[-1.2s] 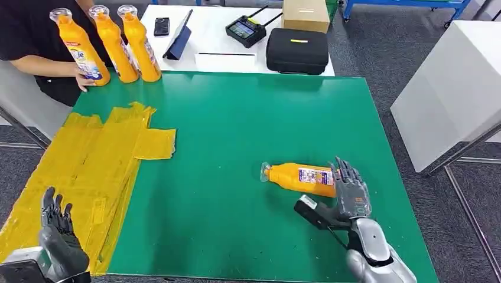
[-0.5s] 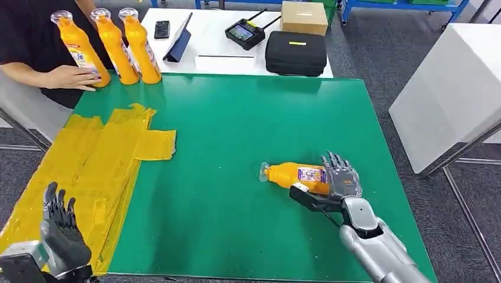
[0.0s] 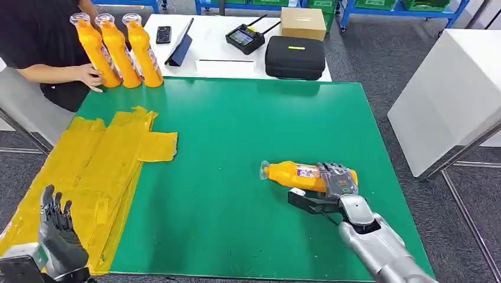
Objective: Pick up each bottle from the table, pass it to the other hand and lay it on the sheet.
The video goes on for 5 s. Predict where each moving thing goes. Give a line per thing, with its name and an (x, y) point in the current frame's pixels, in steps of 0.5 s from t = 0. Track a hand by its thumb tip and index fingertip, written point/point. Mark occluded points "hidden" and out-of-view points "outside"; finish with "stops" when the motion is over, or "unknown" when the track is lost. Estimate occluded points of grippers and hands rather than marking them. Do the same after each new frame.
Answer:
orange juice bottle: (311, 177) (312, 178) (259, 189) (206, 199) (191, 193) (177, 188) (150, 204) (142, 211) (133, 217) (105, 216) (74, 215)
left robot hand: (43, 227)/(50, 185) (46, 225)/(53, 185) (102, 226)/(107, 181) (157, 228)/(160, 177) (170, 225)/(159, 180) (183, 223)/(157, 183) (169, 221)/(149, 173) (165, 224)/(149, 179) (159, 225)/(144, 197) (132, 214)/(107, 195) (106, 222)/(79, 190)
right robot hand: (323, 193)/(319, 163) (326, 195)/(321, 166) (264, 216)/(269, 183) (203, 237)/(218, 200) (193, 236)/(204, 196) (183, 236)/(190, 192) (169, 237)/(167, 206) (164, 241)/(162, 212) (165, 250)/(167, 217) (184, 263)/(190, 207) (225, 229)/(225, 190)
human hand: (95, 67)/(102, 74) (88, 53)/(97, 66) outside outside outside outside outside outside outside outside outside

